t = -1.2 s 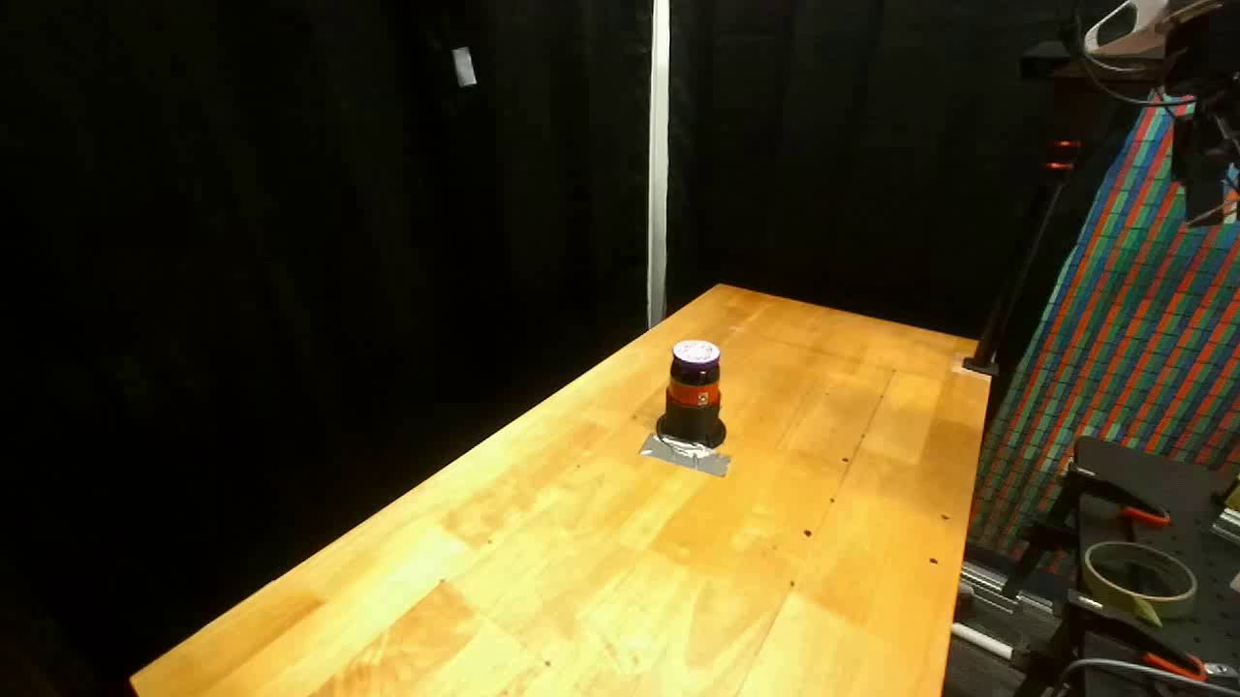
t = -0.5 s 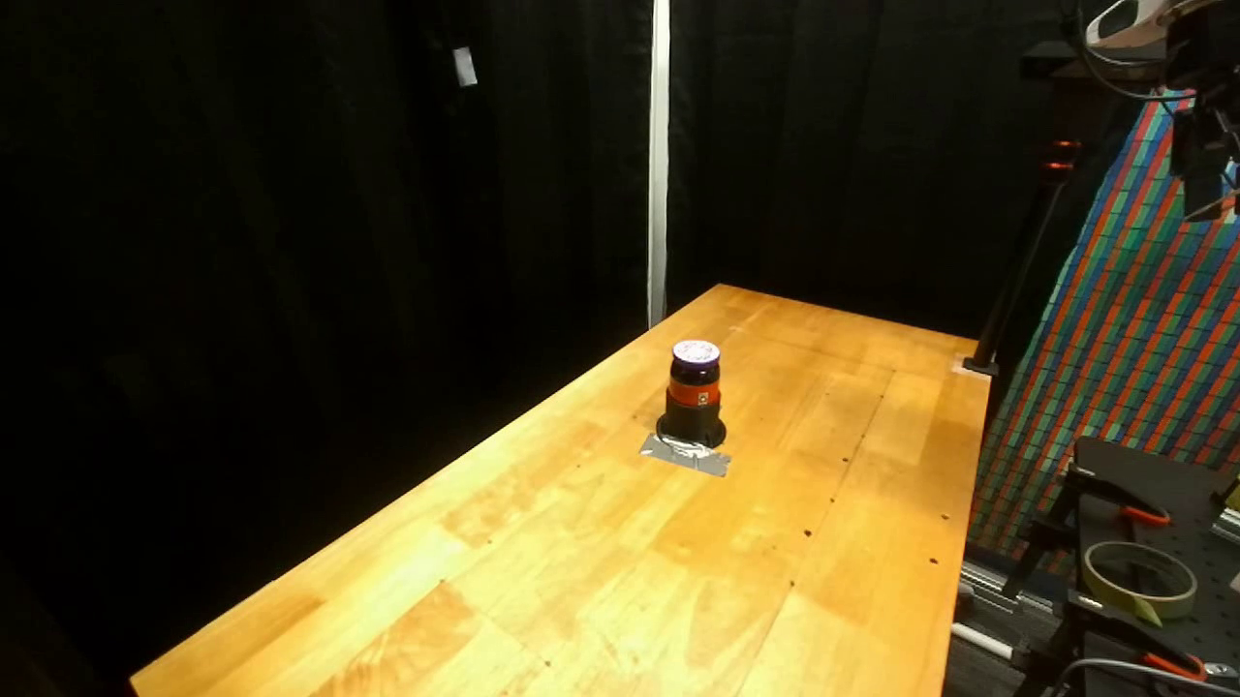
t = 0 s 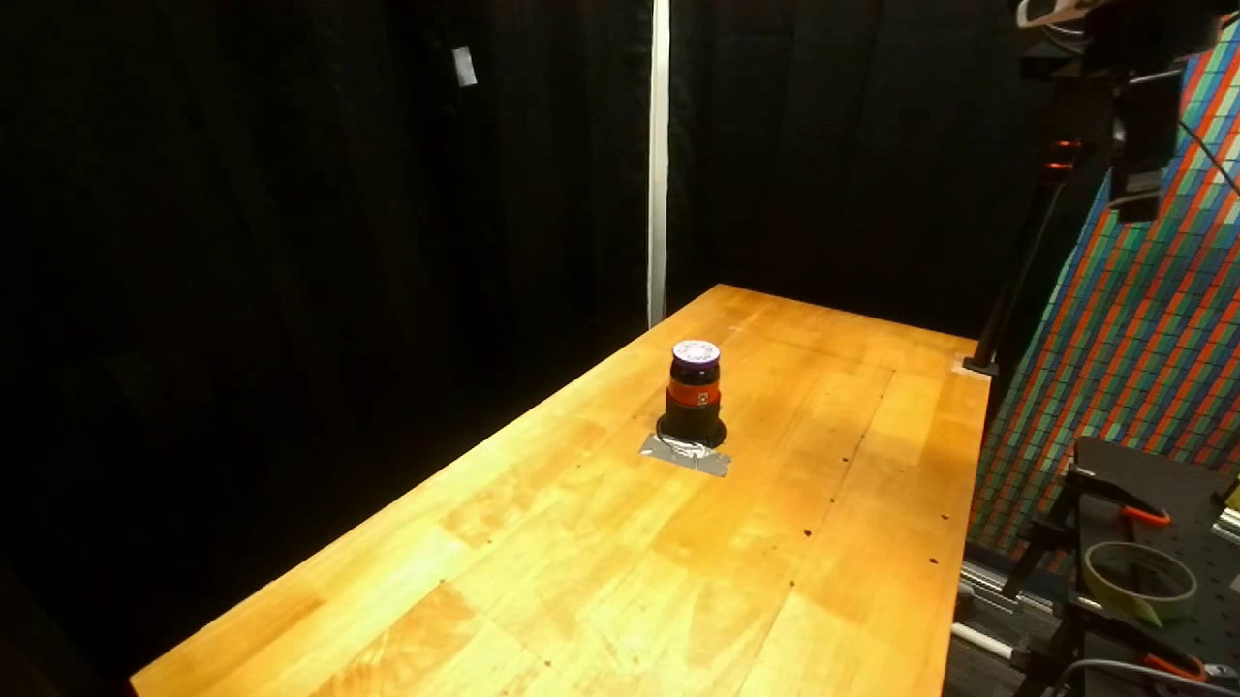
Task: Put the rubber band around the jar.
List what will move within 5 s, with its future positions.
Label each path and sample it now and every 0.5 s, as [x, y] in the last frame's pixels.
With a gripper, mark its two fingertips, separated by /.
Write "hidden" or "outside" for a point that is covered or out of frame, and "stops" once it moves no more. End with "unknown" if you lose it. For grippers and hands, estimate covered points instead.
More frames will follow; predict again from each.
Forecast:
thin rubber band: [1135, 197] [912, 229] [763, 270] [711, 300] [699, 319] [686, 338] [689, 349] [701, 356] [712, 362] stops
gripper: [1122, 205]/[1132, 219] [922, 224]/[890, 251] [773, 263]/[736, 289] [708, 301]/[673, 326] [701, 323]/[668, 348] [701, 337]/[670, 363] [702, 343]/[672, 368] [729, 353]/[699, 377] [748, 362]/[718, 386] [760, 374]/[730, 396] [745, 381]/[733, 390]

